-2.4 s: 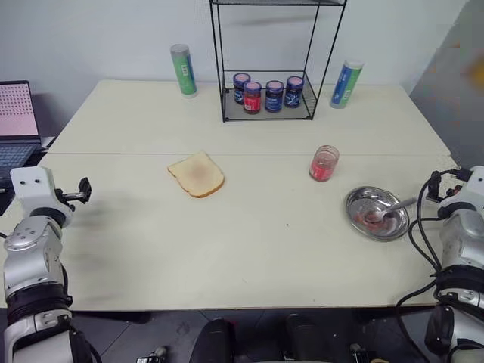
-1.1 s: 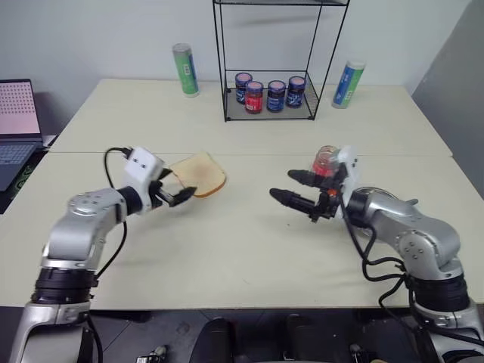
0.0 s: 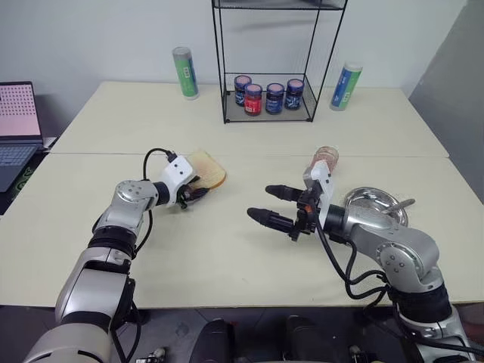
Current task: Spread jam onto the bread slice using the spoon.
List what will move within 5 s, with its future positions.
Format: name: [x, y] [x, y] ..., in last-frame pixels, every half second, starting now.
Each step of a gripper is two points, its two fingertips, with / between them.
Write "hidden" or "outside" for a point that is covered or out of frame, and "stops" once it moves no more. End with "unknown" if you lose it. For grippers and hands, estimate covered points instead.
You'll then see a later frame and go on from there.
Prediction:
bread slice: [198, 171] [220, 187] [247, 208] [268, 223] [266, 223] [264, 225] [261, 225] [258, 225] stops
metal spoon: [387, 211] [390, 212] [393, 213] [394, 214] [392, 213] [391, 213] [389, 212] [385, 209] [380, 207] stops
left gripper: [200, 177]/[209, 189] [220, 195]/[224, 204] [244, 216]/[245, 224] [263, 231]/[260, 242] [282, 210]/[282, 234] [305, 186]/[308, 222] [316, 182]/[322, 222] [316, 185]/[323, 224] [314, 184]/[322, 223] [313, 183]/[321, 222] [311, 181]/[319, 221]
right gripper: [265, 189]/[247, 211] [277, 188]/[260, 211] [290, 193]/[274, 217] [300, 197]/[286, 221] [347, 201]/[338, 218] [405, 204]/[404, 215] [418, 199]/[419, 206] [404, 187]/[406, 197] [400, 182]/[403, 194] [395, 181]/[399, 192] [395, 181]/[398, 191]

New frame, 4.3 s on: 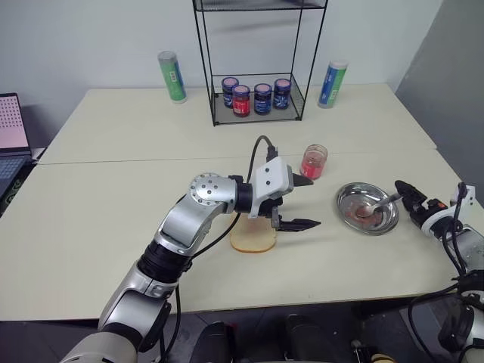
metal spoon: [377, 206] [377, 206] [377, 207] [362, 143] [340, 134] [328, 146] [322, 154] [324, 152] [324, 149] [329, 132] [332, 113]
left gripper: [314, 183]/[321, 222] [312, 182]/[320, 221] [310, 181]/[318, 220] [283, 153]/[301, 185] [275, 151]/[297, 179] [274, 153]/[296, 181] [273, 153]/[294, 181] [271, 152]/[293, 180] [271, 150]/[292, 180] [267, 148]/[287, 178] [264, 144]/[282, 175]
right gripper: [396, 181]/[399, 192] [395, 181]/[398, 191] [395, 181]/[397, 191] [383, 107]/[384, 119] [350, 96]/[353, 109] [327, 118]/[331, 128] [319, 132]/[323, 141] [332, 128]/[334, 139] [340, 120]/[342, 132] [353, 105]/[353, 117] [362, 87]/[361, 100]

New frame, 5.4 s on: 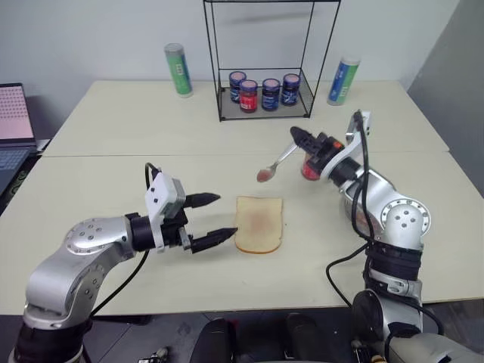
metal spoon: [275, 164] [262, 197] [270, 200] [262, 192] [266, 209] [281, 200] [264, 203] [283, 203] [271, 208] [253, 200] [267, 193]
left gripper: [221, 197]/[238, 228] [208, 231]/[229, 259] [204, 228]/[225, 257] [205, 216]/[225, 245] [213, 216]/[231, 247] [215, 216]/[232, 246] [217, 217]/[234, 247] [218, 216]/[234, 248] [218, 218]/[234, 249] [215, 218]/[232, 249] [220, 207]/[237, 240]
right gripper: [292, 128]/[296, 141] [265, 163]/[270, 174] [271, 172]/[277, 182] [269, 160]/[273, 171] [278, 180]/[283, 191] [292, 172]/[296, 182] [276, 175]/[280, 186] [297, 177]/[301, 187] [289, 188]/[293, 198] [271, 181]/[275, 191] [287, 175]/[291, 185]

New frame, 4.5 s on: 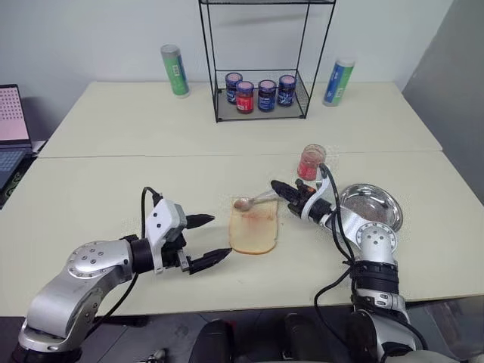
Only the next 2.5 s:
metal spoon: [253, 200] [267, 193] [280, 185] [344, 193] [405, 217] [405, 214]
left gripper: [215, 218]/[232, 249] [220, 207]/[237, 240] [224, 196]/[241, 232] [276, 185]/[287, 224] [323, 196]/[327, 235] [327, 194]/[331, 233]
right gripper: [271, 181]/[275, 191] [287, 175]/[291, 185] [302, 169]/[308, 179] [369, 178]/[374, 188] [429, 204]/[434, 214] [423, 197]/[430, 208]

